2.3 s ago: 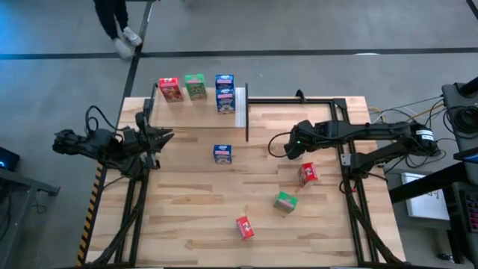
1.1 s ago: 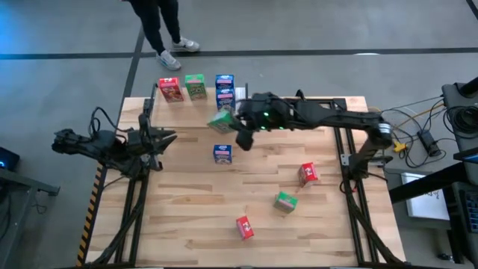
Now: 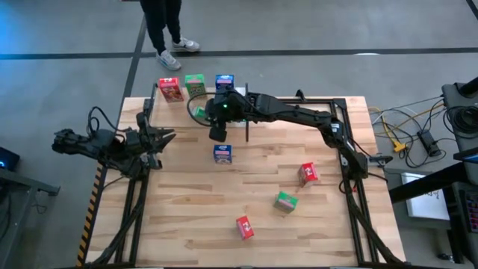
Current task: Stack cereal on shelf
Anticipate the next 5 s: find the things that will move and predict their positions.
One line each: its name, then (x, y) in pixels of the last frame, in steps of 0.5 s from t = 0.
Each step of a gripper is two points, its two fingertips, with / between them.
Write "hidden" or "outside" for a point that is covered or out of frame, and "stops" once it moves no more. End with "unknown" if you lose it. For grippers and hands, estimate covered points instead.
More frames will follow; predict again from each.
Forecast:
robot's left gripper: (174, 131)/(175, 134) (174, 131)/(175, 134) (177, 132)/(178, 135) (180, 133)/(181, 136) (187, 134)/(189, 141) (194, 131)/(197, 142) (199, 110)/(207, 124) (207, 105)/(209, 120) (209, 101)/(210, 115) (210, 102)/(210, 116) (211, 100)/(212, 112)
robot's right gripper: (207, 119)/(209, 111) (206, 119)/(209, 109) (208, 113)/(211, 103) (213, 113)/(215, 102) (231, 136)/(231, 125) (251, 150)/(251, 139) (268, 151)/(268, 140) (279, 150)/(279, 138) stops

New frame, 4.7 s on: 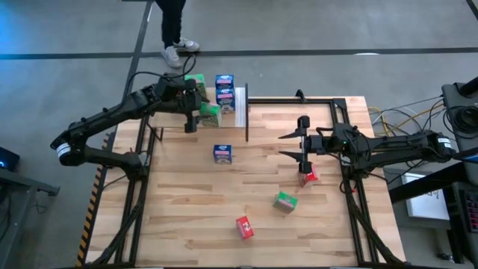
green cereal box: (210, 114) (211, 115) (210, 115) (210, 115) (211, 115) (211, 115) (211, 115) (209, 115) (203, 111) (198, 106) (198, 102)
robot's left gripper: (209, 102)/(210, 116) (211, 99)/(212, 112) (212, 103)/(213, 117) (208, 103)/(208, 115) (210, 101)/(211, 114) (211, 99)/(212, 114) (211, 102)/(212, 115) (210, 105)/(210, 115) (202, 105)/(203, 115) (196, 94)/(198, 103) (197, 92)/(198, 101)

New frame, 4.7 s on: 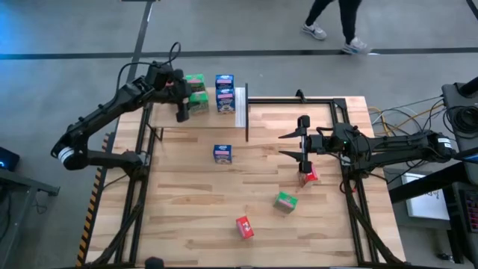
robot's left gripper: (198, 94)/(199, 103) (196, 91)/(198, 101) (196, 90)/(198, 101) (192, 85)/(195, 98) (183, 95)/(185, 100) (188, 99)/(188, 99) (191, 105)/(191, 105) (190, 98)/(191, 98) (188, 98)/(188, 98) (199, 116)/(199, 116) (208, 152)/(208, 152)

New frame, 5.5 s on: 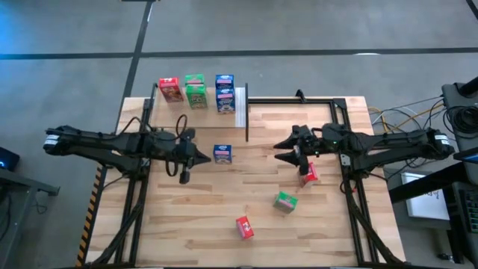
red cereal box: (308, 175) (308, 175) (308, 175) (307, 175) (307, 174) (306, 170) (273, 144) (251, 151) (246, 151) stops
robot's left gripper: (211, 160)/(211, 160) (200, 143)/(200, 143) (202, 144)/(202, 144) (202, 143)/(202, 143) (202, 143)/(202, 143) (204, 141)/(204, 141) (211, 139)/(212, 148) (225, 141)/(227, 155) (240, 144)/(241, 159) (246, 144)/(248, 158) (247, 143)/(248, 157)
robot's right gripper: (274, 156)/(273, 148) (284, 166)/(290, 161) (306, 170)/(314, 165) (301, 175)/(313, 169) (302, 177)/(311, 172) (302, 172)/(309, 168) (276, 148)/(281, 141) (255, 156)/(256, 146) (251, 157)/(251, 148) stops

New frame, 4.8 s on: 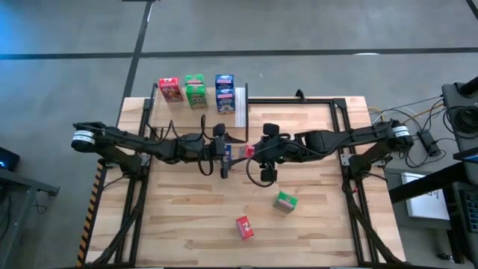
red cereal box: (243, 152) (243, 151) (243, 151) (239, 146) (218, 131) (187, 111) (178, 108) (174, 108) (171, 109) stops
robot's left gripper: (246, 142)/(248, 156) (248, 145)/(248, 158) (248, 147)/(248, 156) (243, 144)/(243, 153) (209, 125)/(212, 134) (177, 108)/(184, 114) (168, 107)/(176, 112) (166, 108)/(174, 112) (163, 110)/(174, 114) (159, 101)/(171, 106) (171, 97)/(182, 105)
robot's right gripper: (251, 157)/(251, 148) (251, 157)/(251, 148) (251, 158)/(251, 148) (251, 155)/(253, 138) (262, 149)/(264, 132) (261, 152)/(263, 136) (261, 152)/(263, 137) (261, 153)/(263, 137) (261, 153)/(263, 137) (261, 153)/(263, 137) (258, 160)/(260, 145)

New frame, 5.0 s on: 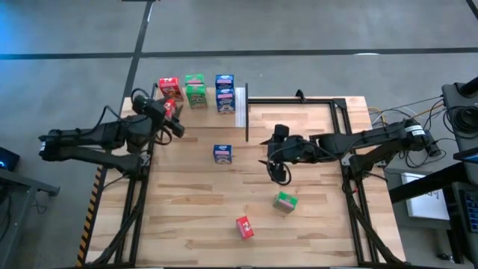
robot's left gripper: (171, 97)/(182, 105) (176, 112)/(185, 120) (163, 104)/(176, 111) (158, 100)/(172, 105) (162, 100)/(175, 106) (157, 103)/(170, 108) (159, 102)/(172, 108) stops
robot's right gripper: (258, 160)/(260, 145) (263, 157)/(265, 143) (271, 157)/(272, 142) stops

